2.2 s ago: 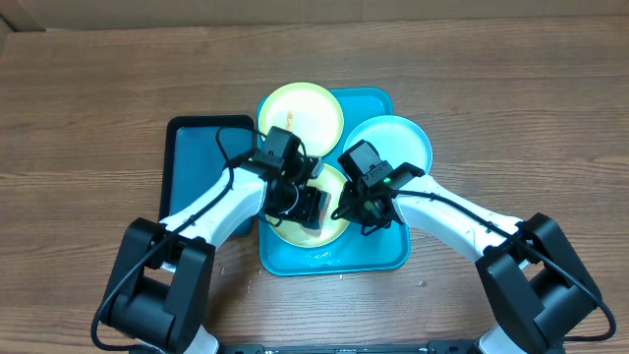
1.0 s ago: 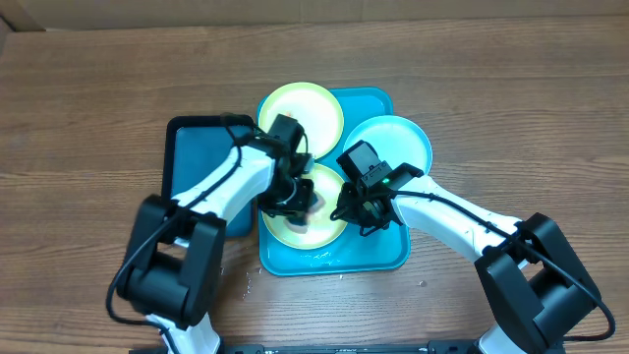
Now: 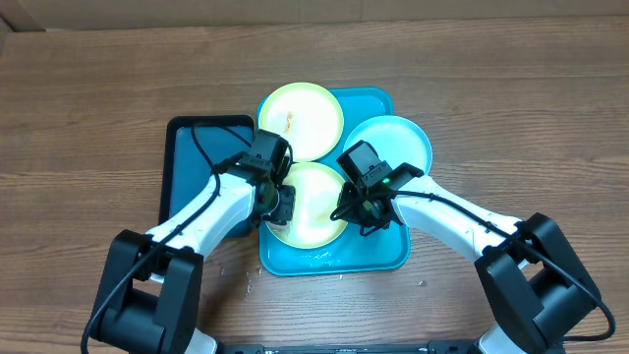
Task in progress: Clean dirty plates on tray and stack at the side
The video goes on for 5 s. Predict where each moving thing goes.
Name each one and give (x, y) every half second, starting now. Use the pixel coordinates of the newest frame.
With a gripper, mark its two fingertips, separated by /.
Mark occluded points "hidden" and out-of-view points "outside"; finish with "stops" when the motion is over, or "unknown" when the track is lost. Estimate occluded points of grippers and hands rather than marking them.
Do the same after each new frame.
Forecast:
dark sponge: (279, 210) (286, 203) (293, 195) (292, 204) (301, 207) (318, 208) (253, 171) (244, 185) (235, 200) (228, 211) (228, 211)
robot's left gripper: (279, 211)/(279, 211) (319, 209)/(320, 209) (292, 197)/(293, 197) (283, 209)/(283, 209) (303, 212)/(303, 212) (318, 211)/(318, 211) (250, 175)/(250, 175) (227, 207)/(227, 207) (212, 208)/(238, 203) (189, 149)/(221, 141) (178, 156)/(212, 146)

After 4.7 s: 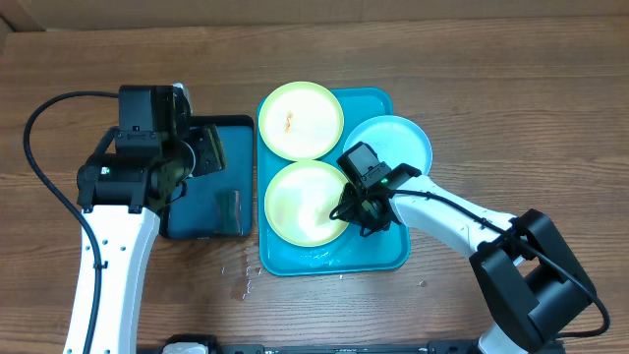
plain yellow plate: (307, 204) (307, 204) (307, 202) (305, 194) (297, 180) (273, 152) (240, 134) (206, 126) (174, 110) (161, 86) (156, 72)
robot's left gripper: (185, 153)/(218, 144) (177, 156)/(210, 146) (167, 161)/(205, 149) (147, 171)/(202, 153) stops
robot's right gripper: (345, 214)/(360, 219) (351, 217)/(351, 217) (354, 218)/(354, 218) (355, 207)/(355, 207) (348, 192)/(348, 192) (321, 160)/(322, 160) (286, 138)/(287, 138) (253, 132)/(254, 132) (229, 95)/(229, 95) (214, 64)/(214, 63) (211, 56)/(211, 56)

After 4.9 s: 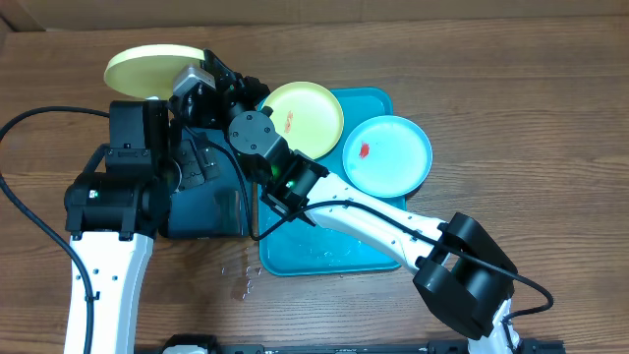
plain yellow plate: (157, 73) (158, 75) (185, 98) (240, 110) (381, 52) (573, 98) (539, 109) (487, 111) (466, 116) (456, 116) (456, 116)
robot's right gripper: (211, 56)/(211, 56) (215, 63)/(215, 63) (247, 88)/(247, 88) (278, 106)/(278, 106) (433, 75)/(433, 75) (603, 139)/(603, 139) (563, 140)/(564, 141) (522, 138)/(522, 138) (491, 135)/(495, 139) (479, 128)/(504, 141) (448, 159)/(471, 166)

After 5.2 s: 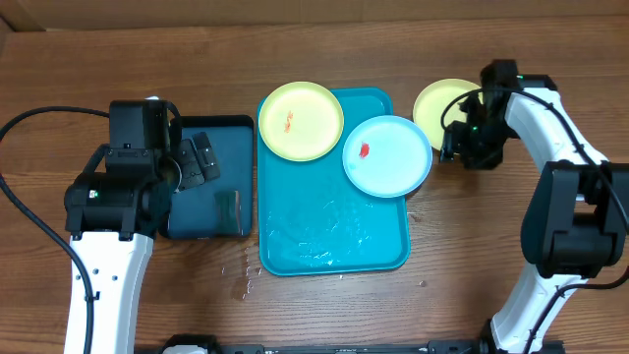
light blue plate with red stain: (387, 155) (387, 155) (387, 155) (387, 155) (387, 155) (385, 159) (371, 175) (353, 200) (339, 205) (331, 207) (331, 207)
robot's left gripper: (146, 171)/(202, 153) (146, 171)/(202, 153) (146, 171)/(202, 153) (146, 171)/(202, 153) (146, 171)/(202, 153) (146, 171)/(202, 153) (146, 171)/(202, 153) (146, 171)/(202, 153) (146, 171)/(202, 153) (148, 157)/(204, 138) (205, 218)/(228, 213)
robot's right gripper: (439, 160)/(462, 165) (439, 151)/(463, 155) (428, 158)/(451, 160) (418, 161)/(435, 161) (426, 162)/(433, 162) (426, 160)/(433, 160) (431, 177)/(431, 177) (394, 202)/(394, 202) (366, 205)/(374, 206) (357, 201)/(375, 203) (357, 203)/(377, 204)

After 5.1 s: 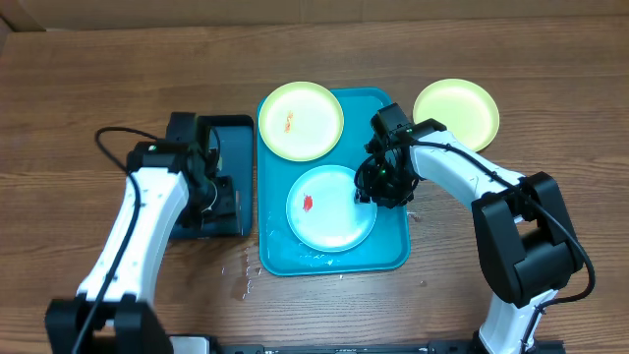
yellow plate with orange stain: (301, 121) (301, 121) (301, 121) (301, 121) (300, 119) (297, 96) (295, 84) stops
light blue plate with red stain: (331, 207) (331, 207) (331, 207) (331, 207) (331, 207) (325, 193) stops
dark sponge: (228, 211) (228, 211) (227, 210) (227, 209) (225, 206) (211, 174) (206, 165) (210, 178) (216, 192) (211, 176) (214, 186)
robot's left gripper: (208, 217)/(233, 212) (216, 203)/(238, 201) (212, 201)/(236, 200) (215, 210)/(237, 209) (223, 206)/(223, 206) (209, 166)/(209, 166) (203, 162)/(204, 162) (210, 173)/(210, 173) (218, 190)/(218, 190) (210, 171)/(210, 171) (211, 176)/(211, 176)
robot's right gripper: (357, 203)/(377, 204) (357, 203)/(377, 204) (357, 203)/(377, 204) (357, 203)/(377, 204) (355, 200)/(377, 201) (365, 193)/(365, 193) (355, 200)/(370, 204) (350, 202)/(367, 204) (343, 205)/(368, 206) (335, 193)/(370, 191) (331, 187)/(371, 184)

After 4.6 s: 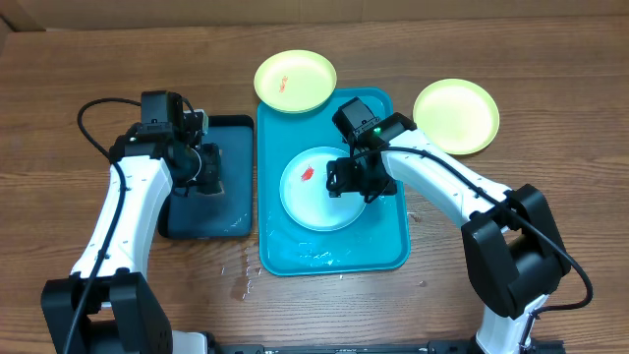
light blue plate with red stain: (323, 189) (323, 189) (323, 189) (323, 189) (323, 189) (323, 189) (335, 192) (335, 192) (335, 192) (327, 203) (325, 202)
dark sponge: (210, 173) (215, 188) (218, 200) (216, 198) (215, 198) (217, 200) (217, 180) stops
robot's left gripper: (209, 170)/(209, 170) (213, 182)/(213, 182) (216, 198)/(217, 198) (206, 192)/(221, 189) (209, 201)/(221, 199) (216, 204)/(217, 204) (215, 183)/(215, 183) stops
robot's right gripper: (334, 192)/(371, 190) (331, 188)/(371, 185) (338, 194)/(371, 191) (337, 193)/(373, 190) (337, 193)/(374, 190) (340, 193)/(371, 191) (346, 202)/(371, 201) (337, 195)/(370, 191) (366, 209)/(386, 209) (356, 196)/(373, 194) (362, 203)/(376, 203)

